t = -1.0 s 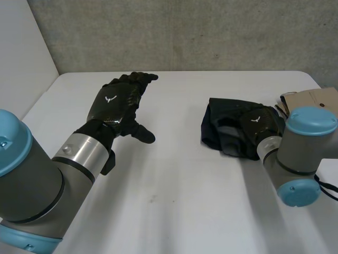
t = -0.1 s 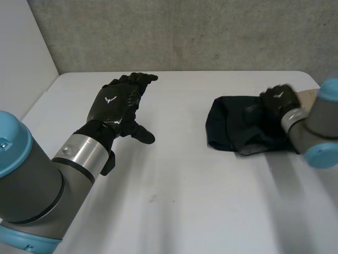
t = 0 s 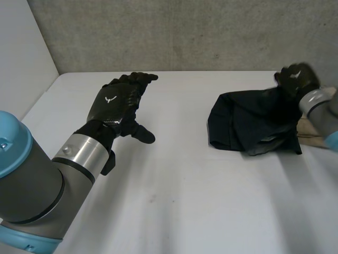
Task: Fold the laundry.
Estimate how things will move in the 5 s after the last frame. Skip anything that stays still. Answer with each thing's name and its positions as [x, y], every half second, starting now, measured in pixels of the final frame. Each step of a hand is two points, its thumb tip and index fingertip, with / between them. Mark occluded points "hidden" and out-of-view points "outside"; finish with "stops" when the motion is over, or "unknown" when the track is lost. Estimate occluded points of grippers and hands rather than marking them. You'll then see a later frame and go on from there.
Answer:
dark shorts: [256, 121] [256, 130] [256, 130] [256, 130] [256, 130] [256, 130] [256, 130] [256, 130] [255, 129] [232, 144] [204, 163]
left robot hand: [153, 140]/[156, 77] [152, 138]/[156, 76] [152, 137]/[155, 73] [149, 133]/[151, 68] [138, 117]/[138, 48] [124, 117]/[122, 51] [125, 119]/[123, 53] [125, 121]/[123, 55] [126, 120]/[123, 54] [116, 109]/[108, 39] [104, 95]/[90, 21]
right robot hand: [272, 102]/[276, 77] [278, 116]/[269, 91] [226, 140]/[231, 96] [238, 112]/[244, 66] [275, 91]/[276, 33] [277, 92]/[275, 33] [277, 99]/[271, 43] [276, 106]/[266, 53] [253, 122]/[256, 93] [235, 121]/[235, 101] [219, 115]/[210, 98]

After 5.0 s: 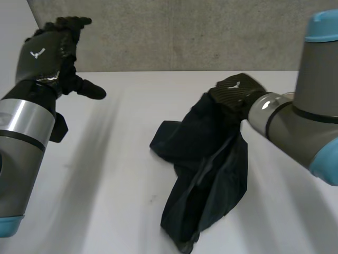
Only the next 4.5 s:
dark shorts: [204, 163] [206, 155] [202, 149] [176, 150] [149, 152] [147, 151] [161, 115] [174, 107] [180, 132] [187, 156]
left robot hand: [104, 95]/[90, 21] [137, 127]/[131, 71] [159, 150]/[161, 111] [141, 132]/[145, 106] [123, 114]/[128, 101] [118, 110]/[125, 97] [99, 61]/[98, 43] [99, 50]/[97, 21] [118, 84]/[122, 43] [137, 119]/[148, 65]
right robot hand: [219, 115]/[210, 98] [222, 108]/[212, 88] [226, 105]/[214, 81] [236, 119]/[220, 81] [246, 132]/[226, 82] [201, 146]/[193, 120] [221, 84]/[216, 64] [244, 59]/[236, 30] [242, 91]/[229, 53] [240, 123]/[222, 76]

